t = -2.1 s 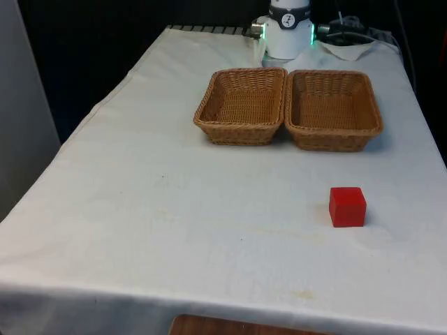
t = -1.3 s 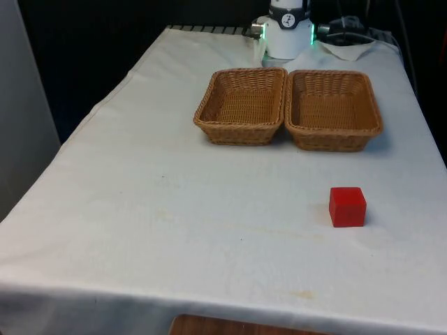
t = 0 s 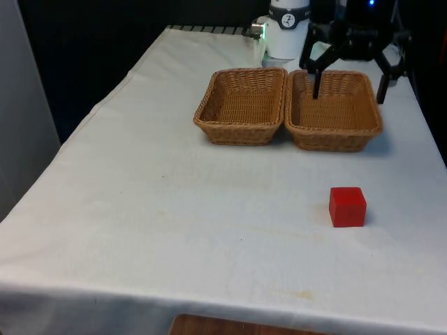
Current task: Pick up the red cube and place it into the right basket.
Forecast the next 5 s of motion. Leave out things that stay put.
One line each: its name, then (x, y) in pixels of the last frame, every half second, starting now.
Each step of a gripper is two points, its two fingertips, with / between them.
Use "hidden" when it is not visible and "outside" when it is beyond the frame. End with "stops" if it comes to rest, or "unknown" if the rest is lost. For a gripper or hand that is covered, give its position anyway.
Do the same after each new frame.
red cube: (347, 207) (347, 207) (347, 207) (347, 207) (347, 207) (347, 207) (347, 207) (347, 207) (347, 207) (352, 203) (355, 193)
black two-finger gripper: (315, 98)/(380, 103) (321, 134)/(384, 138) (330, 161)/(392, 164) (342, 183)/(403, 185) (350, 197)/(409, 197) (343, 191)/(404, 189) (336, 200)/(393, 199) (323, 200)/(381, 198) (327, 215)/(383, 213) (332, 215)/(378, 213) (336, 208)/(372, 206)

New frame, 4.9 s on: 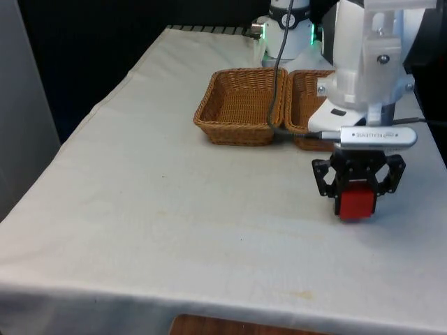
red cube: (355, 200) (353, 167) (351, 134) (346, 101) (333, 86) (317, 74) (300, 73) (285, 71) (270, 71) (254, 73) (240, 81)
black two-finger gripper: (337, 214)/(373, 213) (334, 183)/(370, 180) (331, 151)/(368, 148) (326, 119)/(364, 116) (314, 104)/(349, 100) (300, 91)/(332, 88) (284, 89)/(315, 85) (270, 86)/(300, 83) (256, 85)/(284, 82) (241, 87)/(268, 84) (229, 94)/(254, 91)

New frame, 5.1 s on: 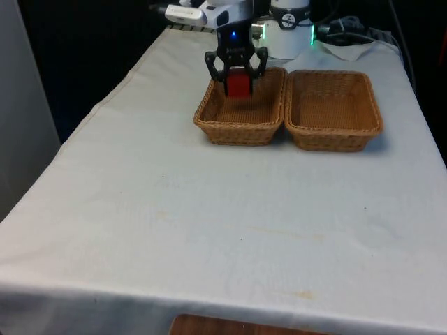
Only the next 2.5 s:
red cube: (238, 83) (235, 94) (231, 100) stops
black two-finger gripper: (226, 96)/(251, 94) (222, 103)/(250, 101) (216, 100)/(255, 98) (222, 91)/(264, 89) (229, 82)/(273, 80) (235, 73)/(281, 70)

